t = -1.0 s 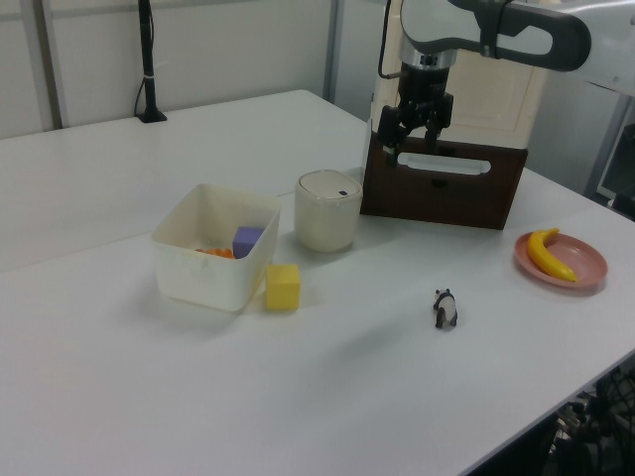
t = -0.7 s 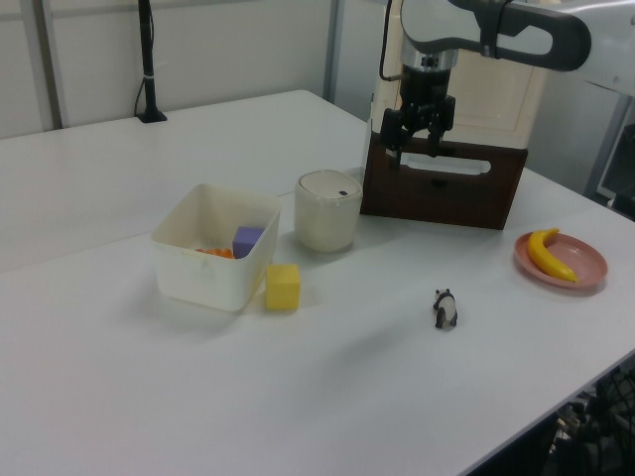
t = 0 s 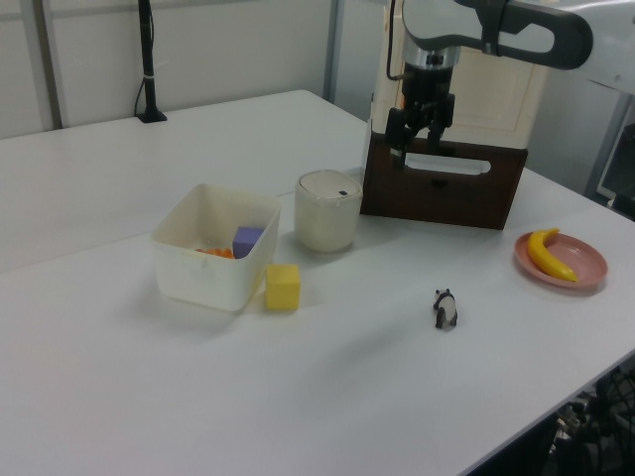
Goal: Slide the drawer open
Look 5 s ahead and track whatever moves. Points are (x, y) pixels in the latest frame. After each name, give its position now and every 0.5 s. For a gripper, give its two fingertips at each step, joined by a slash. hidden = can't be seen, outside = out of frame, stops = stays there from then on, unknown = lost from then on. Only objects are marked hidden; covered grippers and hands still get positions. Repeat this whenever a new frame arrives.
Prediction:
brown drawer with white handle: (446, 164) (446, 164) (446, 164) (446, 164) (446, 164) (446, 165) (446, 166) (447, 169) (447, 175) (446, 180) (446, 180)
gripper: (431, 154)/(400, 168) (446, 139)/(427, 157) (456, 143)/(440, 167) (460, 152)/(453, 177) (451, 159)/(447, 183) (447, 172)/(446, 179) (442, 170)/(441, 177) (442, 175)/(442, 179) (444, 186)/(444, 191) (435, 183)/(433, 192) (440, 170)/(431, 198)

